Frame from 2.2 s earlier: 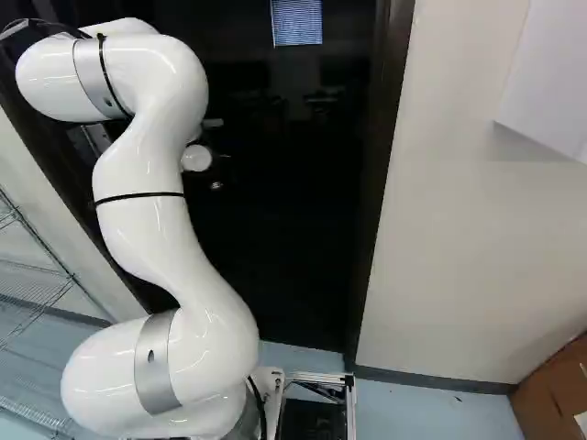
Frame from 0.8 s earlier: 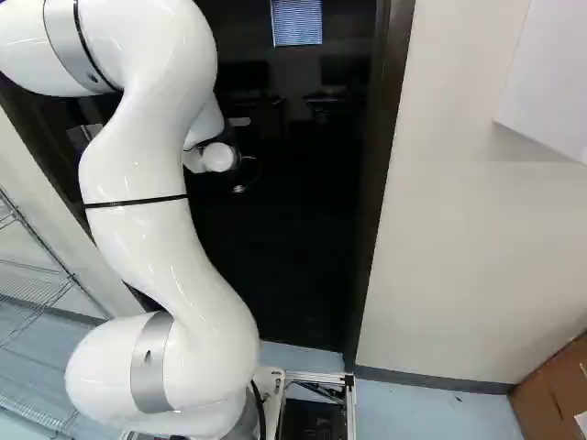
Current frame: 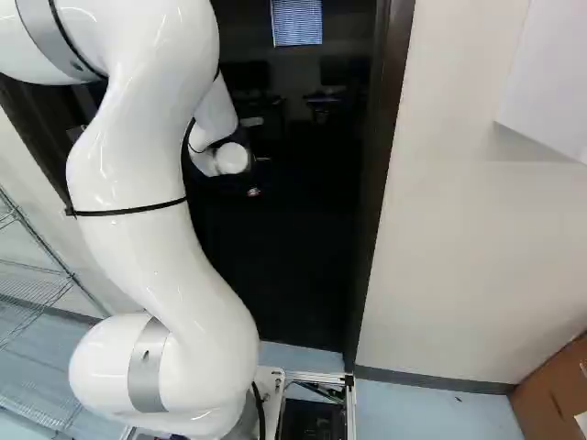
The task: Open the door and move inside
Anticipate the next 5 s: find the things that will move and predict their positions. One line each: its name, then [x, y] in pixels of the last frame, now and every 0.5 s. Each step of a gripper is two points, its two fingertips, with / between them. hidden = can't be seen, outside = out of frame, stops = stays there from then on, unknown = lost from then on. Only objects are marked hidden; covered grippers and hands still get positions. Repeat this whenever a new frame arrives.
black robot gripper: [238, 140]/[271, 142] [245, 140]/[278, 143] [240, 141]/[274, 144] [237, 145]/[273, 148] [234, 151]/[275, 154] [233, 157]/[277, 160] stops

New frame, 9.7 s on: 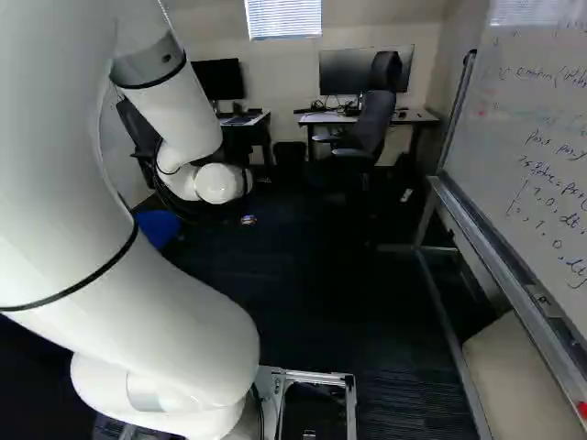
black robot gripper: [233, 158]/[277, 160] [233, 158]/[277, 161] [234, 161]/[279, 164] [237, 171]/[284, 175] [241, 186]/[290, 191] [245, 198]/[294, 203] [247, 203]/[296, 208] stops

